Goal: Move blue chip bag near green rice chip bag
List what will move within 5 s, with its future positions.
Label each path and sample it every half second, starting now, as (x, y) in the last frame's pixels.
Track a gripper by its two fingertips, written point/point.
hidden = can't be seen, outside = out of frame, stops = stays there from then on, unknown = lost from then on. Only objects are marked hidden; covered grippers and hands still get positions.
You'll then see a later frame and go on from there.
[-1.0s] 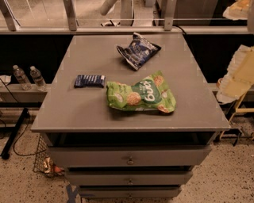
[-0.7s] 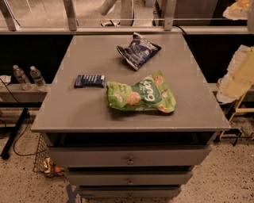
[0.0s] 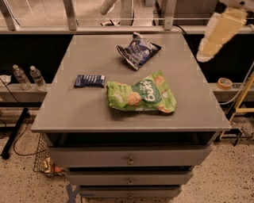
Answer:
blue chip bag: (139, 51) (139, 51) (139, 51) (139, 51) (139, 51) (138, 52) (136, 54) (138, 48) (140, 43) (141, 42) (140, 56)
robot gripper with yellow fingers: (202, 59)/(206, 0) (179, 39)/(184, 0) (166, 43)/(170, 0) (148, 52)/(150, 7) (138, 62)/(139, 23) (132, 68)/(134, 35) (129, 66)/(131, 43) (130, 54)/(132, 40) (131, 41)/(132, 37) (131, 39)/(133, 35) (131, 51)/(133, 46)

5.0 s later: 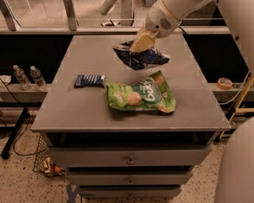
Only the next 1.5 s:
blue chip bag: (140, 56) (139, 59) (137, 64) (136, 70)
robot gripper with yellow fingers: (131, 51)/(133, 46) (130, 55)/(131, 50) (131, 61)/(132, 47) (133, 68)/(134, 40)

